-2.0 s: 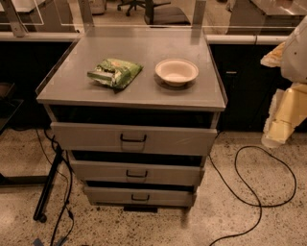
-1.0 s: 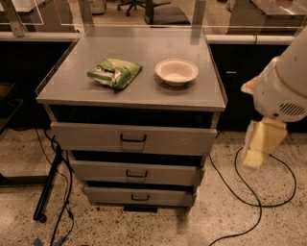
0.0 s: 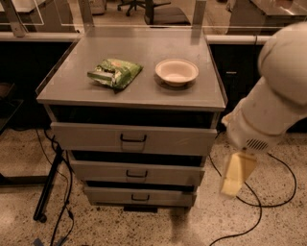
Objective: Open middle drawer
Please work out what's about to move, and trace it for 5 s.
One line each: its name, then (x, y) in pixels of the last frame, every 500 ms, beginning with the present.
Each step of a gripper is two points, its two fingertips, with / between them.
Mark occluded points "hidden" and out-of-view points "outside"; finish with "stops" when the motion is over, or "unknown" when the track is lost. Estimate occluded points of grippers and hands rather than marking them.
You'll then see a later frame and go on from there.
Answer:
robot gripper: (226, 196)/(223, 120) (208, 214)/(207, 141) (202, 219)/(201, 148) (193, 228)/(194, 161) (184, 231)/(187, 168) (176, 231)/(182, 172) (172, 230)/(179, 172) (164, 221)/(173, 171) (161, 219)/(173, 172) (158, 213)/(171, 173) (154, 206)/(168, 170)

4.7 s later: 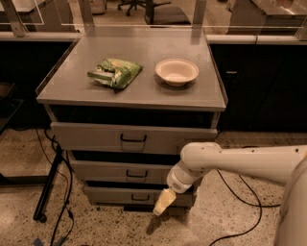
grey middle drawer with black handle: (137, 170) (137, 170) (137, 170) (137, 170) (137, 170) (137, 170) (137, 170) (137, 170) (137, 172) (137, 173) (136, 178)
robot gripper: (156, 213)/(170, 174) (153, 203)/(167, 168) (152, 200)/(166, 167) (152, 201)/(167, 168) (154, 199)/(169, 168) (155, 197)/(170, 168) (155, 194)/(169, 166) (155, 194)/(169, 166) (157, 200)/(171, 170) (160, 206)/(174, 173) (168, 215)/(181, 180)

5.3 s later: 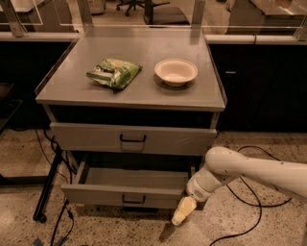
grey middle drawer with black handle: (135, 182) (135, 183) (135, 184) (135, 184) (134, 186) (134, 188) stops
robot gripper: (175, 223)/(188, 186) (174, 222)/(187, 185) (169, 218)/(182, 183) (168, 219)/(180, 183) (176, 230)/(187, 192) (185, 240)/(194, 201) (198, 244)/(204, 210) (191, 243)/(199, 205) (184, 240)/(195, 200) (178, 234)/(189, 196) (174, 231)/(185, 194)

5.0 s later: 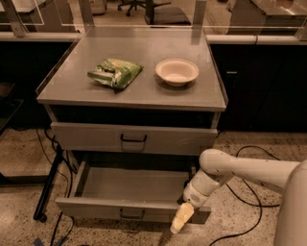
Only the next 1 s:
robot gripper: (174, 231)/(185, 194) (178, 236)/(188, 198) (181, 241)/(190, 203)

